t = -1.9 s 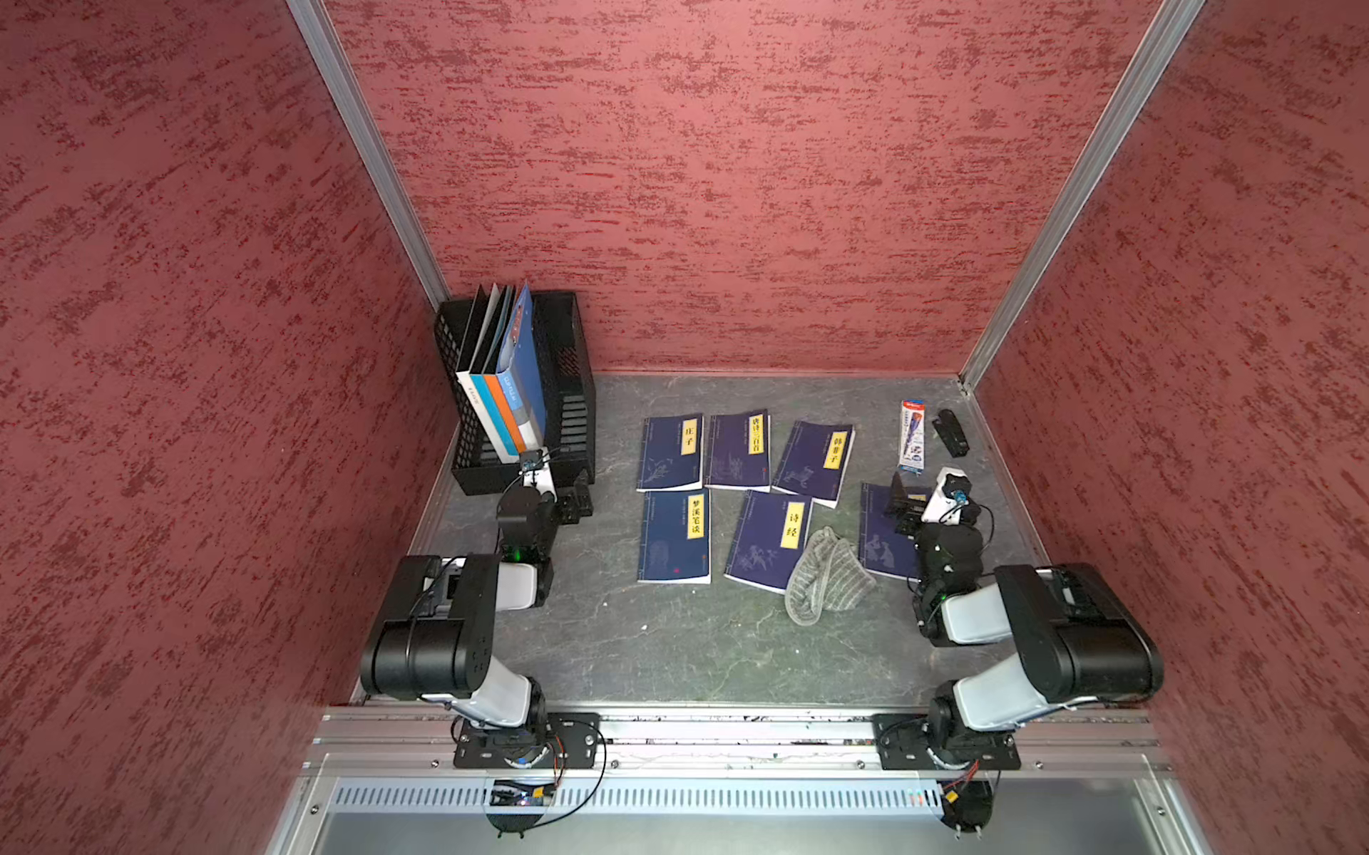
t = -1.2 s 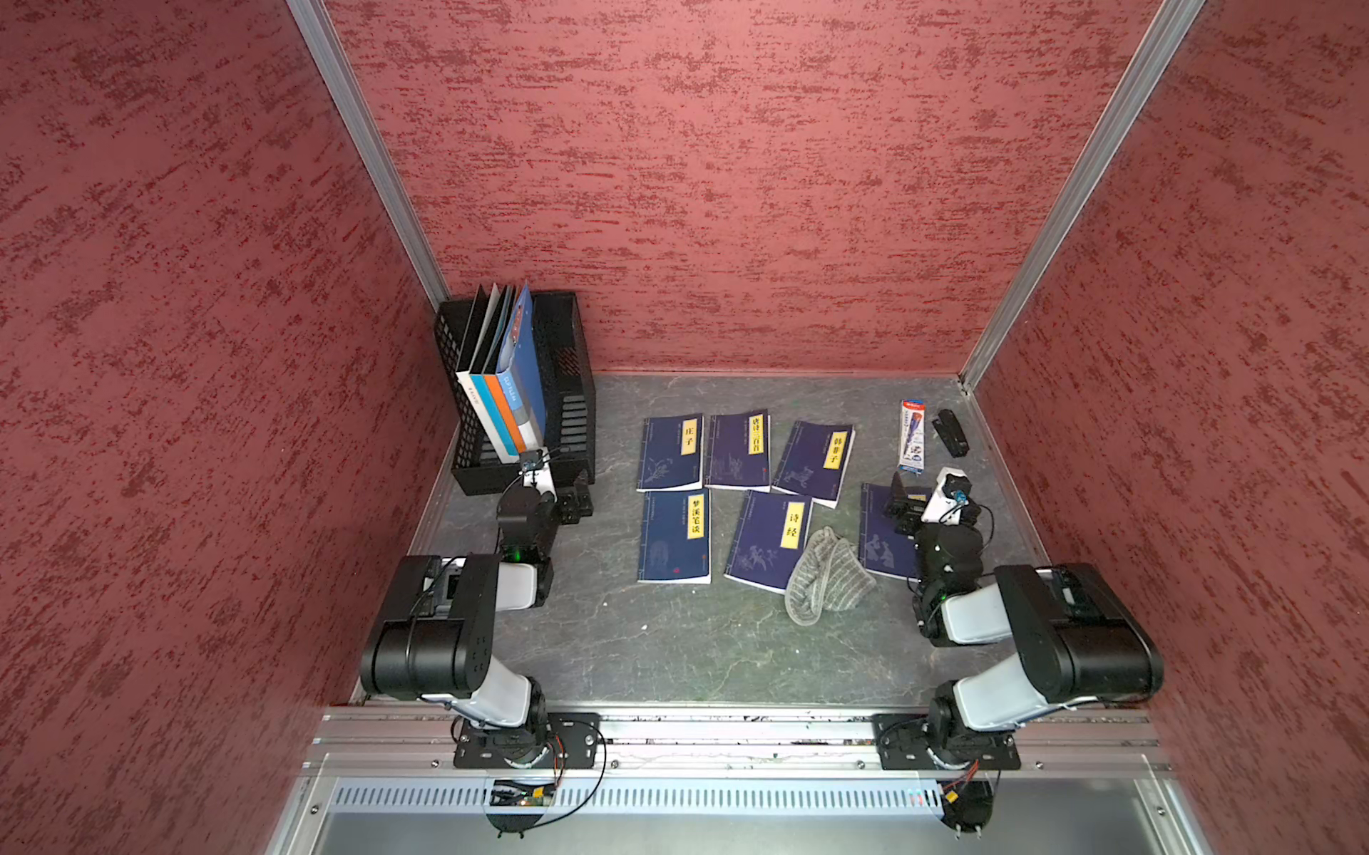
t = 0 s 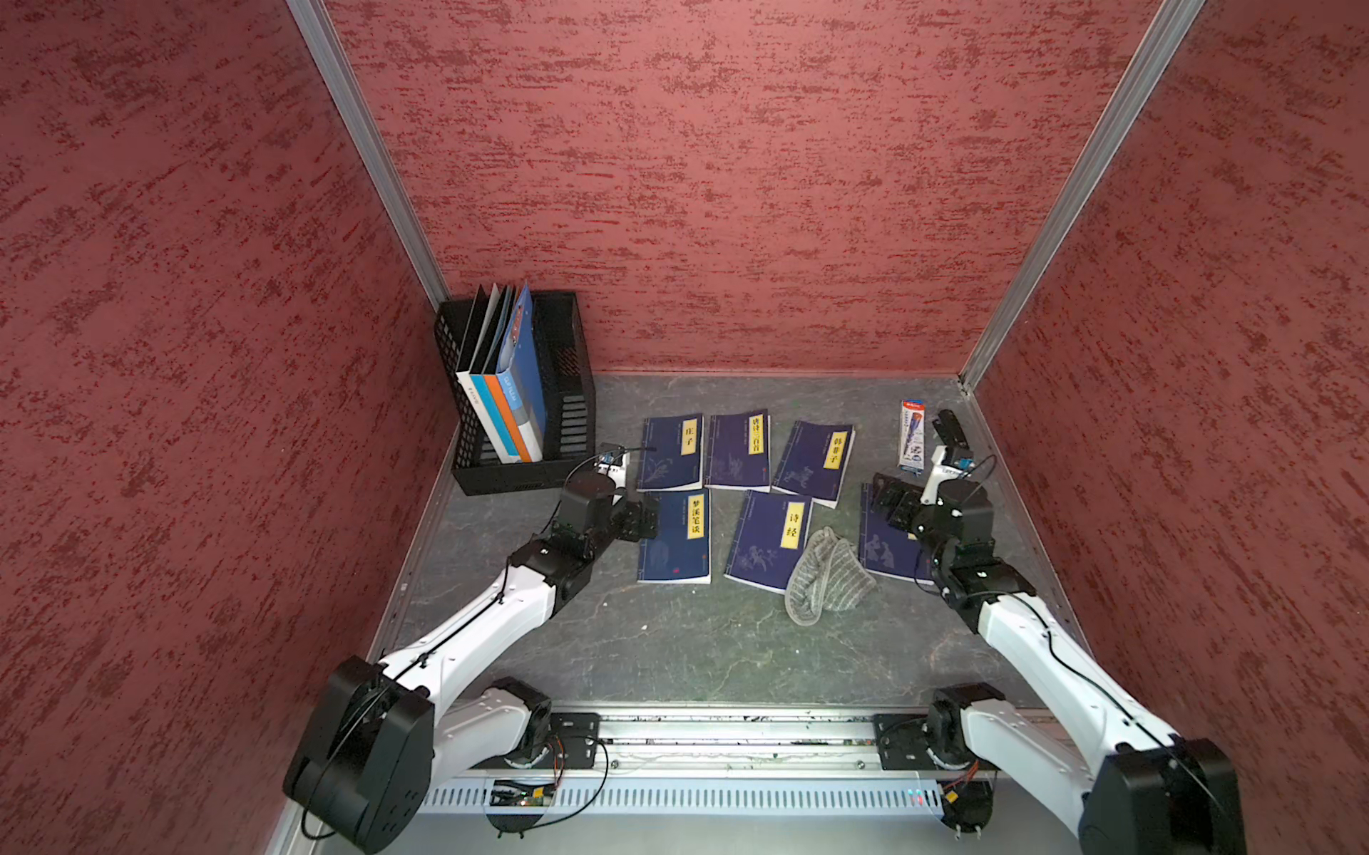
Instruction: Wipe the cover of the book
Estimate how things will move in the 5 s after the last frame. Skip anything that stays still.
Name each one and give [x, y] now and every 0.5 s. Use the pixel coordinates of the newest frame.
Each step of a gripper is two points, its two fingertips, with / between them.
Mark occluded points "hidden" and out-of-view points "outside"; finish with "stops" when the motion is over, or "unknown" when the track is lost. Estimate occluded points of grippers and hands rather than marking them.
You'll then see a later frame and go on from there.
grey striped cloth: [826, 575] [826, 575] [826, 575] [824, 576] [821, 559] [815, 515] [729, 515] [694, 520] [688, 546] [671, 540] [681, 514]
robot's left gripper: [607, 487]/[657, 496] [604, 506]/[656, 514] [602, 513]/[654, 520] [602, 516]/[654, 523] [604, 524]/[655, 531] [597, 527]/[647, 529] [585, 529]/[635, 524] stops
robot's right gripper: [877, 476]/[925, 491] [822, 525]/[872, 531] [805, 566]/[854, 569] [804, 568]/[841, 572] [825, 579]/[834, 580] [822, 513]/[828, 514] [720, 493]/[724, 493] [698, 515]/[702, 515] [697, 541]/[700, 540] [680, 535]/[683, 533] [694, 497]/[697, 496]

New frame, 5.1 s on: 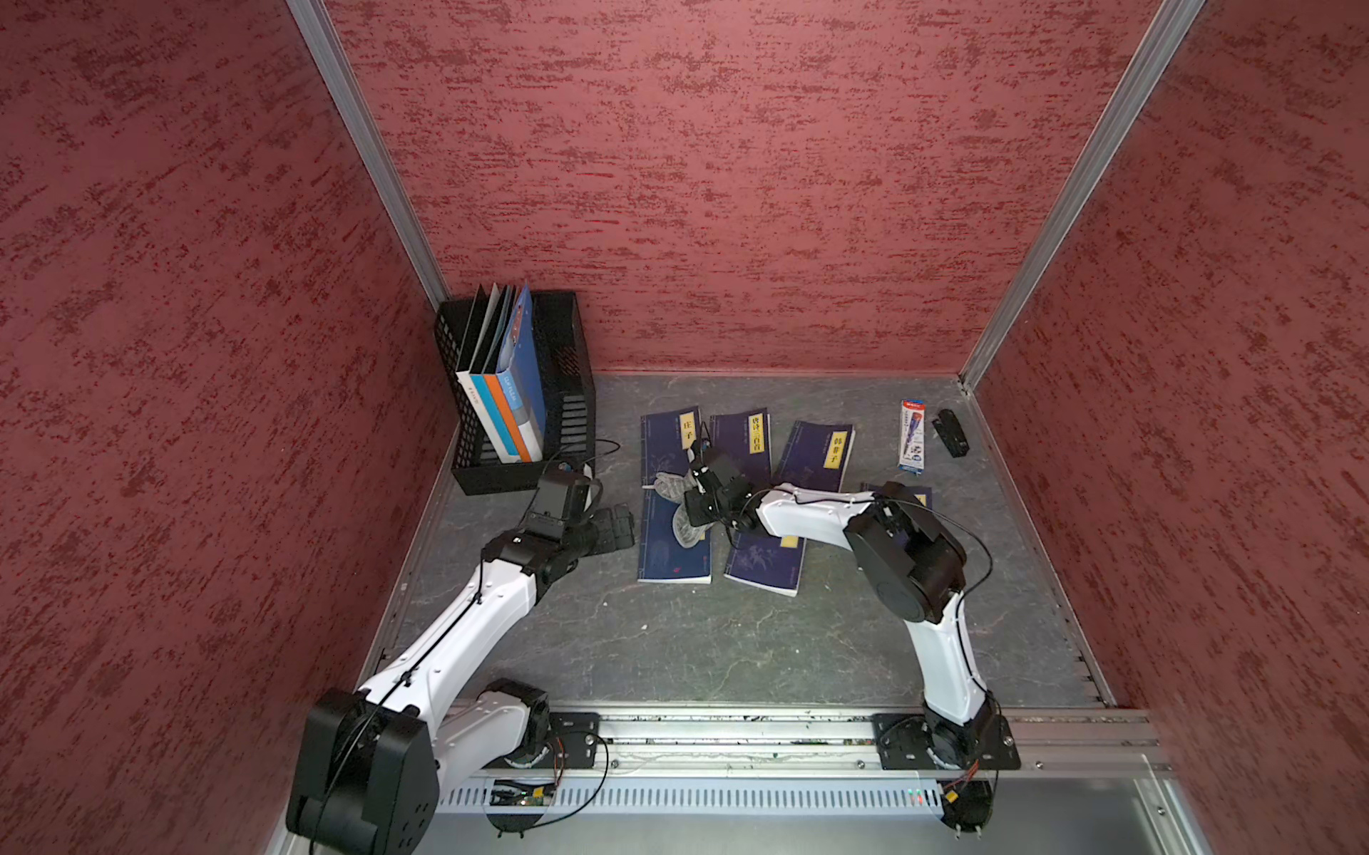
grey striped cloth: [684, 509] [680, 512] [675, 515] [670, 521] [665, 530] [661, 539] [654, 540] [646, 534] [640, 538] [641, 572] [629, 576]
robot's right gripper: [696, 499]/[700, 498] [704, 546]/[707, 545] [697, 527]/[700, 526] [670, 500]/[673, 498] [678, 524]/[681, 522] [677, 550]/[681, 548] [661, 522]/[664, 520] [650, 557]/[654, 555] [639, 517]/[642, 515] [645, 569]/[648, 566] [630, 572]/[633, 570]

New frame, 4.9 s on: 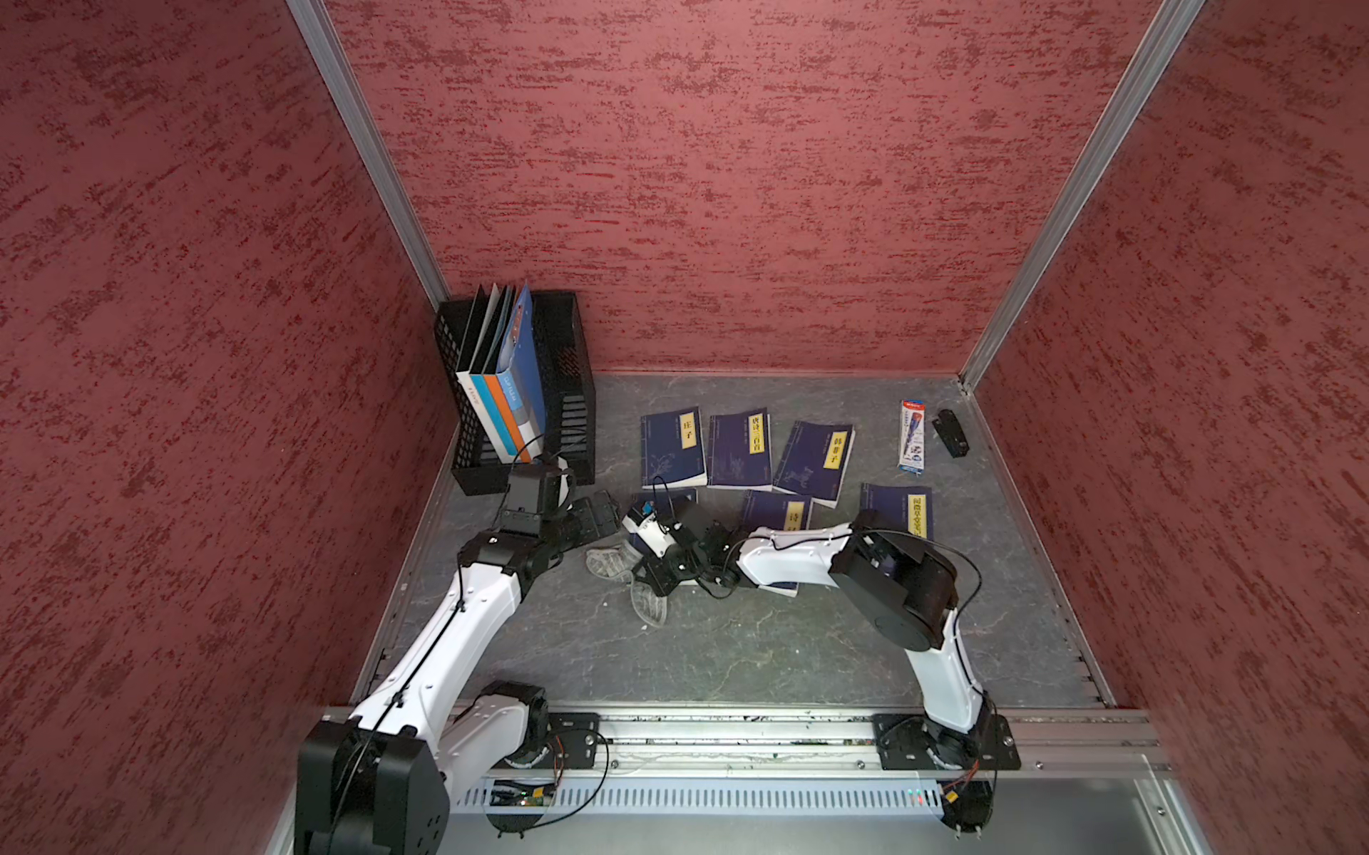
grey striped cloth: [631, 577] [625, 565] [637, 530] [646, 511] [667, 547] [693, 543] [722, 576] [726, 591] [758, 526] [772, 524] [780, 519]
blue book with yellow label: [663, 539] [663, 539] [666, 541] [680, 551] [710, 579] stops
robot's left gripper: [570, 525]/[617, 507] [563, 525]/[609, 505] [561, 525]/[607, 504] [559, 523]/[605, 502] [564, 523]/[609, 502] [589, 526]/[636, 513] [604, 527]/[652, 517] [615, 529]/[663, 522] [623, 531]/[671, 525] [635, 542]/[683, 539] [636, 556]/[684, 553]
robot's right gripper: [634, 574]/[637, 571] [627, 570]/[630, 568] [632, 512]/[635, 510] [655, 508]/[657, 506] [673, 546]/[676, 544] [699, 538]/[702, 537] [726, 576]/[730, 574] [723, 606]/[727, 604] [775, 504]/[787, 504] [780, 515]/[817, 516] [740, 557]/[766, 554]

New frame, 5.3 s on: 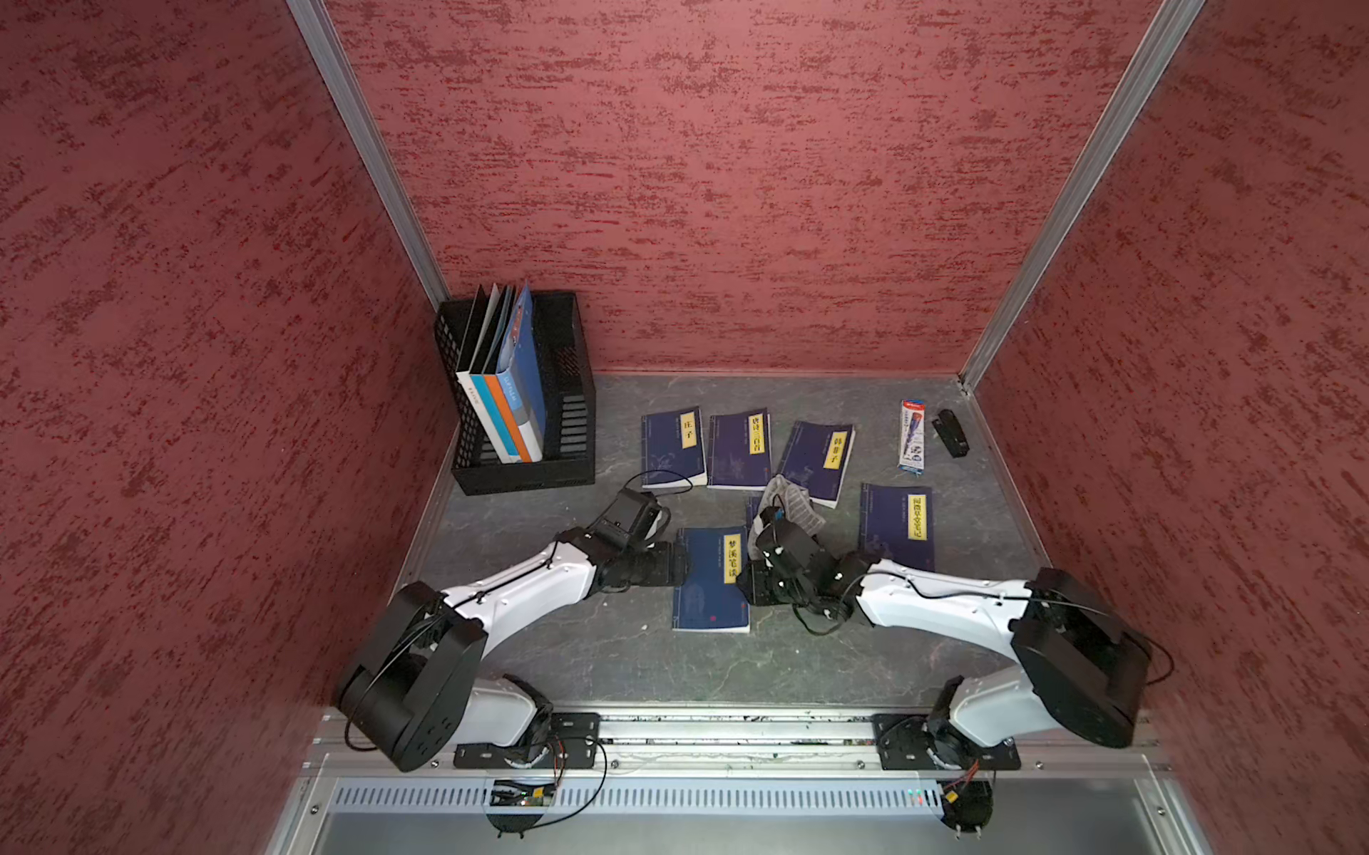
blue book with yellow label: [710, 579] [708, 579] [706, 575] [674, 569] [642, 567] [622, 564] [619, 565] [609, 567] stops
robot's left gripper: [646, 570]/[689, 568] [669, 577]/[701, 574] [675, 574]/[690, 571] [644, 580]/[648, 579] [614, 574]/[629, 567] [597, 578]/[627, 565] [592, 570]/[625, 556] [590, 567]/[623, 553] [591, 567]/[628, 552] [631, 554]/[670, 547] [649, 542]/[689, 538]
robot's right gripper: [737, 582]/[756, 581] [729, 593]/[745, 593] [727, 592]/[741, 591] [697, 570]/[711, 568] [657, 575]/[670, 572] [638, 553]/[655, 549] [644, 562]/[659, 557] [636, 583]/[648, 578] [666, 565]/[694, 554] [778, 533]/[814, 532] [784, 546]/[814, 546]

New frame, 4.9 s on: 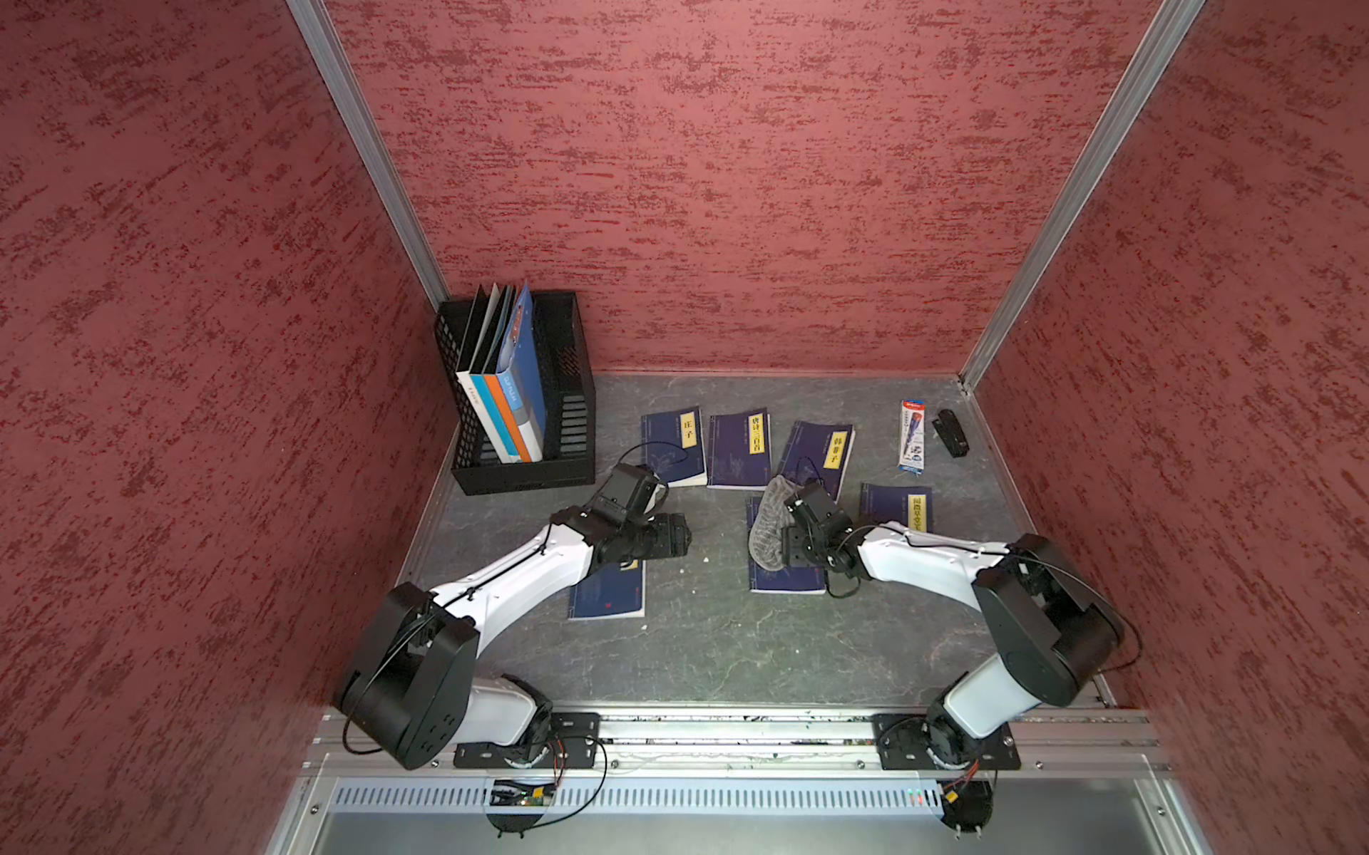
grey striped cloth: [776, 524] [750, 531] [731, 536] [740, 535] [744, 533] [744, 531] [746, 525] [744, 536] [735, 548] [721, 555] [718, 551]
purple book with yellow label: [785, 545] [755, 552] [732, 558] stops
robot's left gripper: [650, 542]/[689, 538] [643, 540]/[684, 536] [637, 540]/[678, 536] [683, 557]/[719, 561] [715, 554]/[744, 558] [723, 554]/[740, 555] [718, 550]/[728, 549] [726, 537]/[734, 536] [716, 525]/[724, 523] [709, 522]/[730, 518] [696, 520]/[719, 517]
robot's right gripper: [787, 546]/[821, 546] [768, 551]/[792, 551] [741, 563]/[772, 557] [753, 521]/[786, 519] [754, 515]/[782, 515] [753, 518]/[761, 517] [762, 510]/[764, 510] [751, 532]/[752, 531] [742, 541]/[743, 541] [717, 558]/[719, 558] [715, 552]/[717, 552]

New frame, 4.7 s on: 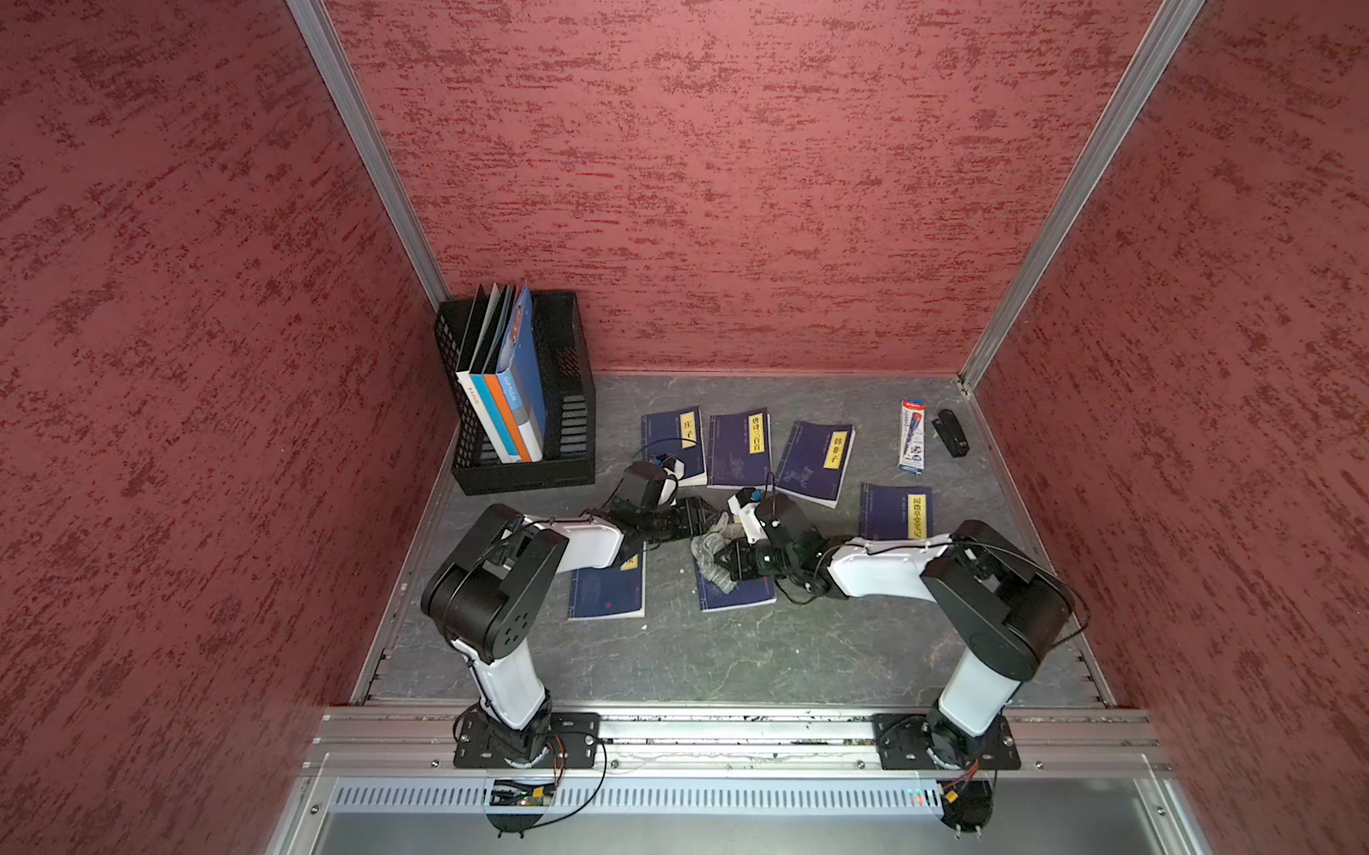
grey striped cloth: [717, 554] [719, 549] [721, 547] [720, 545] [718, 541] [729, 547] [738, 542] [739, 529] [733, 539] [738, 532] [743, 557]
robot's left gripper: [694, 520]/[718, 515] [705, 527]/[721, 527] [710, 532]/[714, 532] [705, 529]/[710, 529] [704, 522]/[722, 521] [677, 509]/[704, 505] [637, 511]/[675, 508] [620, 529]/[660, 524] [617, 528]/[658, 522] [610, 531]/[654, 525] [596, 529]/[639, 518]
robot's right gripper: [717, 557]/[719, 557] [714, 550]/[717, 550] [712, 545]/[735, 540] [709, 545]/[739, 528] [711, 539]/[723, 532] [738, 552]/[742, 551] [737, 544]/[743, 543] [748, 539]/[754, 538] [743, 563]/[749, 562] [738, 530]/[744, 529] [751, 582]/[758, 582]

